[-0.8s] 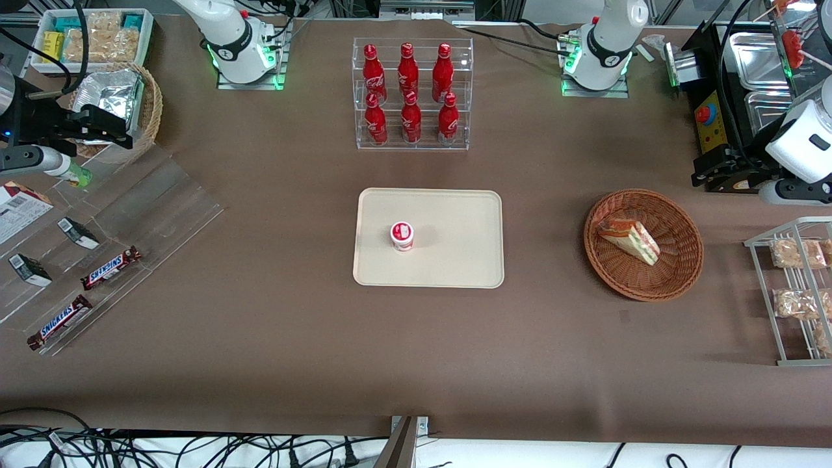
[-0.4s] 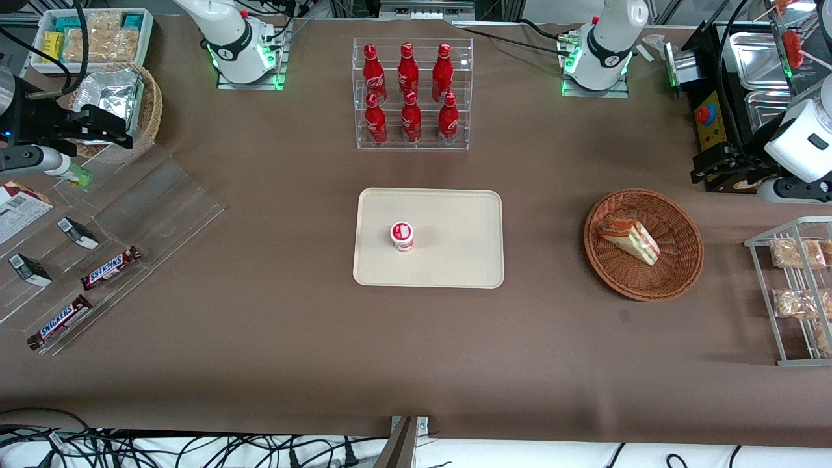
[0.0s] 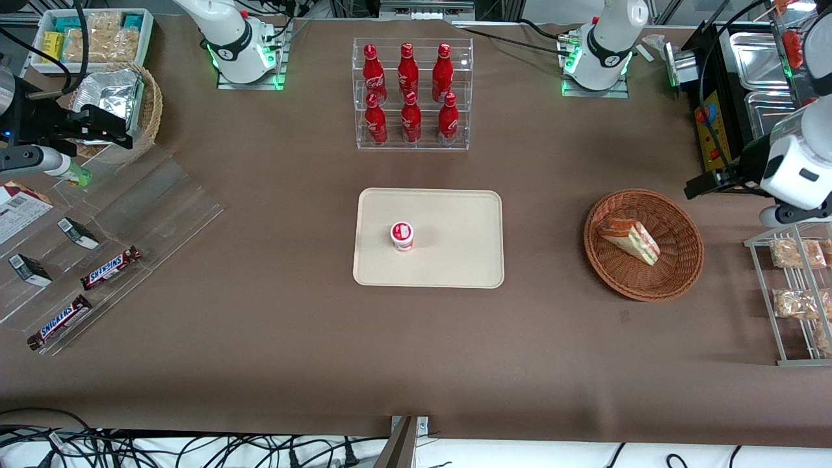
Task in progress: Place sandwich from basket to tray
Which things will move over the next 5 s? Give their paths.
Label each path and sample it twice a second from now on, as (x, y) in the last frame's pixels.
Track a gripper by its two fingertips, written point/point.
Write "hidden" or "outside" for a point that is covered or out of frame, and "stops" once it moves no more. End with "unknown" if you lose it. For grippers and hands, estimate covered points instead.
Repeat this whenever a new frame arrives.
wrapped triangular sandwich: (630, 241) (630, 241) (630, 241) (632, 241) (638, 242) (644, 242) (652, 243) (622, 239) (563, 231) (494, 234) (473, 237)
gripper: (689, 193)/(734, 181) (671, 230)/(701, 202) (648, 241)/(668, 212) (628, 249)/(643, 221) (621, 250)/(636, 224) (626, 246)/(633, 235) (648, 243)/(653, 236) (643, 233)/(651, 229) (558, 213)/(567, 212) (490, 216)/(499, 217) (472, 228)/(480, 229)

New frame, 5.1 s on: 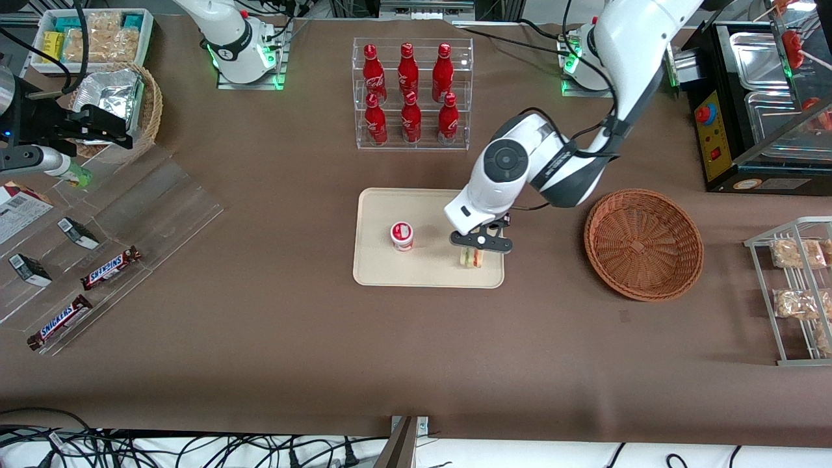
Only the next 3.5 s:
gripper: (470, 228)/(478, 229) (464, 229)/(471, 229) (456, 230)/(480, 232) (503, 241)/(545, 234) (576, 218)/(621, 203) (665, 199)/(714, 191) (706, 177)/(760, 182) (705, 176)/(761, 183)

